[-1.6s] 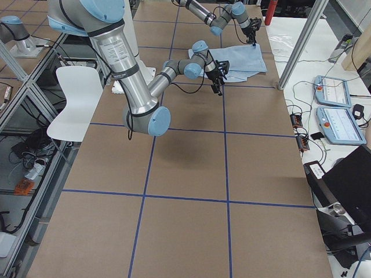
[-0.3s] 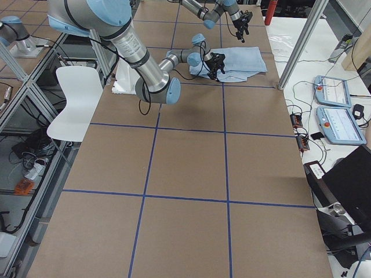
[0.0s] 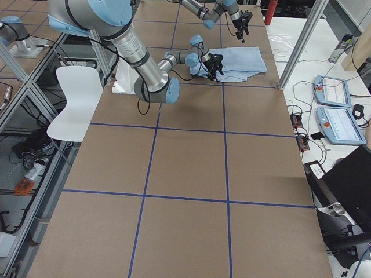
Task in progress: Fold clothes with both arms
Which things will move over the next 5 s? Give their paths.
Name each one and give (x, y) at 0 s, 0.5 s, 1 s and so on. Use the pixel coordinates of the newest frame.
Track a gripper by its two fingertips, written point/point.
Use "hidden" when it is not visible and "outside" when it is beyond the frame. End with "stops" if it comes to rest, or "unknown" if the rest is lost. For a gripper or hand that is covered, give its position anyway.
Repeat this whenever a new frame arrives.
light blue shirt: (228, 63) (228, 63) (228, 63) (228, 63) (227, 64) (222, 71) (218, 77) stops
robot's right gripper: (223, 75)/(218, 82) (222, 76)/(217, 82) (221, 77)/(219, 79) (220, 77)/(220, 77) (218, 78)/(218, 78) (208, 90)/(208, 90) (206, 89)/(204, 93) (211, 78)/(209, 87) (214, 74)/(213, 80) (213, 76)/(212, 81) (211, 80)/(211, 84)

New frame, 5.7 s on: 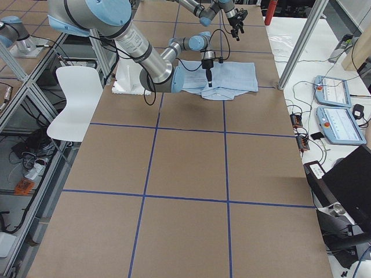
robot's left gripper: (243, 34)/(239, 41) (243, 34)/(239, 41) (242, 35)/(238, 42) (228, 39)/(225, 44) (203, 49)/(201, 52) (191, 58)/(190, 62) (189, 60)/(187, 64) (184, 61)/(183, 64) (183, 62)/(182, 65) stops
robot's right gripper: (210, 85)/(210, 87) (210, 100)/(212, 102) (211, 97)/(214, 101) (207, 85)/(208, 95) (203, 81)/(200, 93) (201, 81)/(197, 93) (200, 81)/(197, 93) (200, 81)/(197, 93) (200, 81)/(197, 93) (200, 81)/(197, 93) (196, 82)/(191, 93)

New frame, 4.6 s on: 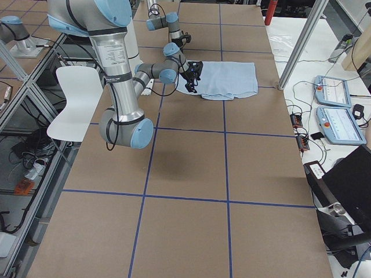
light blue shirt: (217, 79) (217, 79) (217, 79) (217, 79) (217, 79) (217, 79) (217, 79) (216, 78) (212, 76) stops
robot's left gripper: (183, 64)/(183, 64) (183, 64)/(183, 64) (183, 64)/(183, 65) (183, 64)/(183, 64) (183, 64)/(183, 64) (183, 63)/(182, 63) (182, 63)/(182, 63) (182, 63)/(182, 63) (178, 55)/(178, 55) (173, 44)/(173, 44) (185, 40)/(185, 40)
robot's right gripper: (199, 81)/(196, 93) (194, 84)/(189, 91) (185, 82)/(179, 87) (183, 82)/(176, 86) (181, 82)/(174, 86) (180, 82)/(174, 86) (179, 83)/(176, 85) (180, 83)/(180, 83) (181, 74)/(181, 74) (178, 63)/(178, 63) (188, 58)/(188, 58)

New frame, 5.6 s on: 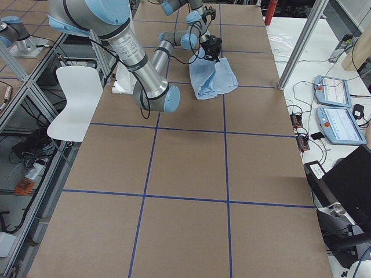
light blue shirt: (212, 74) (215, 74) (217, 75) stops
robot's left gripper: (207, 43)/(207, 43) (219, 49)/(219, 49) (228, 53)/(228, 53) (230, 54)/(230, 54) (233, 49)/(231, 55) (233, 48)/(230, 55) (233, 48)/(230, 55) (232, 47)/(230, 54) (232, 47)/(230, 54) (229, 45)/(227, 52) (229, 27)/(225, 34)
robot's right gripper: (219, 63)/(219, 63) (233, 66)/(233, 66) (235, 72)/(235, 72) (236, 74)/(235, 75) (238, 65)/(232, 73) (228, 74)/(222, 84) (215, 80)/(210, 90) (210, 82)/(205, 92) (209, 81)/(204, 91) (217, 79)/(213, 89) (228, 93)/(229, 103)

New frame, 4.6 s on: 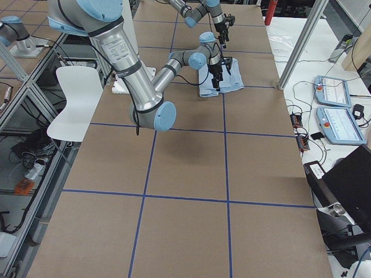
robot's left gripper: (228, 43)/(226, 49) (230, 19)/(225, 26) outside/(218, 4) outside outside/(208, 1) outside stops
robot's right gripper: (221, 81)/(218, 90) (230, 101)/(232, 112) (226, 138)/(230, 153) (204, 169)/(205, 187) (198, 177)/(201, 197) (198, 179)/(201, 199) stops

